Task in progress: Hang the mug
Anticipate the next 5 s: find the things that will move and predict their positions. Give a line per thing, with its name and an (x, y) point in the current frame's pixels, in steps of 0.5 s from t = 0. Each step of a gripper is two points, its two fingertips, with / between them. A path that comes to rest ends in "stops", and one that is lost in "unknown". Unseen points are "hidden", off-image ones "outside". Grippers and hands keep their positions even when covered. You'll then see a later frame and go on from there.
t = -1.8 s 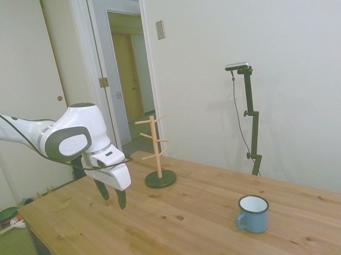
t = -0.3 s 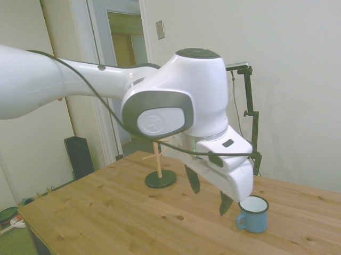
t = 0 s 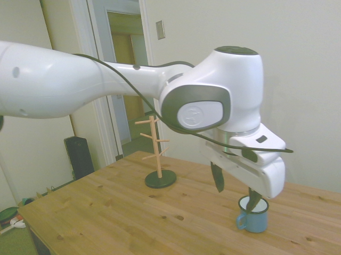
blue enamel mug: (253, 214) (253, 214) (253, 214) (253, 214) (252, 213) (252, 213) (251, 212) (257, 219) (256, 218) (247, 193) (223, 151)
gripper: (250, 211)/(225, 190) (275, 213)/(249, 194) (281, 221)/(255, 203) (279, 219)/(254, 203) (267, 214)/(245, 199) (271, 224)/(249, 208) (277, 235)/(257, 219) (275, 237)/(266, 230) (269, 229)/(268, 229) (259, 198)/(259, 198) (234, 154)/(234, 154)

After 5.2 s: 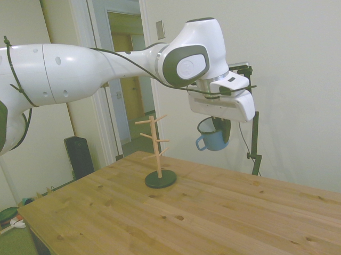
blue enamel mug: (213, 134) (203, 126) (202, 134) (193, 136) (186, 131) (183, 131) (181, 133) (177, 135) (175, 136) (174, 138) (172, 143)
gripper: (227, 142)/(227, 142) (215, 132)/(215, 132) (213, 138)/(213, 138) (203, 141)/(203, 141) (195, 133)/(195, 133) (193, 134)/(193, 134) (190, 137)/(190, 137) (187, 137)/(187, 137) (184, 139)/(184, 139) stops

